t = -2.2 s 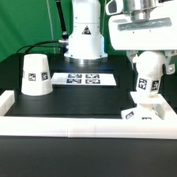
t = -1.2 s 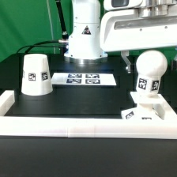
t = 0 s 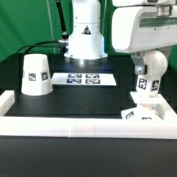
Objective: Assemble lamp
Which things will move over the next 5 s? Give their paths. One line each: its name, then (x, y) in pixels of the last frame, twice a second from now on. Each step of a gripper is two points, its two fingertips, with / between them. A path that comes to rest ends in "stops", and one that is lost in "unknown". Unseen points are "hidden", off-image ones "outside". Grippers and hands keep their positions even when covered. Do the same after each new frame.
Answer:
gripper: (142, 73)/(161, 68) (144, 73)/(160, 69) (135, 73)/(162, 69) (132, 72)/(162, 71) (135, 71)/(161, 72) (133, 71)/(165, 72) (132, 71)/(168, 70) (134, 71)/(167, 69) (139, 72)/(163, 67) (144, 72)/(155, 67) (145, 72)/(152, 67)

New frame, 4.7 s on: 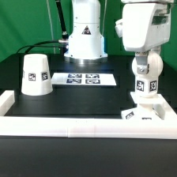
gripper: (144, 72)/(153, 67) (144, 72)/(153, 67) (136, 71)/(160, 69) (131, 70)/(162, 71) (133, 70)/(161, 72) (131, 70)/(165, 72) (130, 71)/(166, 71) (133, 73)/(163, 70) (141, 73)/(163, 68) (142, 73)/(155, 67) (143, 72)/(154, 68)

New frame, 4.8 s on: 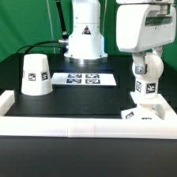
gripper: (143, 72)/(154, 68) (137, 71)/(158, 68) (132, 70)/(162, 70) (134, 69)/(162, 72) (136, 69)/(160, 73) (132, 69)/(166, 72) (131, 69)/(167, 68) (133, 70)/(164, 68) (138, 73)/(160, 68) (141, 73)/(155, 68) (141, 72)/(154, 68)

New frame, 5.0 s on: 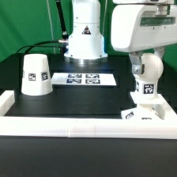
gripper: (141, 72)/(154, 68) (135, 71)/(161, 69) (131, 69)/(161, 71) (134, 68)/(161, 72) (134, 68)/(163, 73) (133, 69)/(168, 71) (132, 71)/(166, 70) (135, 71)/(163, 68) (128, 48)/(158, 46) (96, 30)/(128, 29) (97, 32)/(128, 31)

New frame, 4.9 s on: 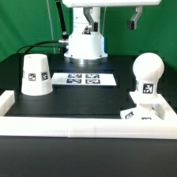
white lamp shade: (36, 75) (36, 75) (36, 75) (36, 75) (36, 75) (36, 75) (36, 75) (36, 75) (36, 74) (36, 74) (50, 59)
gripper: (97, 31)/(128, 30) (79, 39)/(109, 39) (68, 41)/(97, 41) (54, 44)/(82, 44) (40, 47)/(66, 47) (37, 50)/(64, 50) (34, 58)/(60, 58) (35, 62)/(60, 63) (44, 63)/(51, 63) (47, 63)/(49, 63) (60, 48)/(61, 48)

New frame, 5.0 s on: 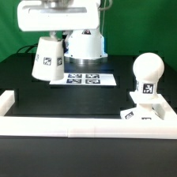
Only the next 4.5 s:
white lamp shade: (50, 59) (67, 37) (81, 27) (94, 18) (105, 16) (132, 10) (146, 10) (148, 18) (148, 31) (148, 36)
gripper: (60, 48)/(61, 48) (78, 23)/(80, 23) (78, 24)/(80, 24) (107, 0)/outside (115, 1)/(117, 0) outside outside outside (167, 10)/(169, 10) (167, 18)/(170, 18)

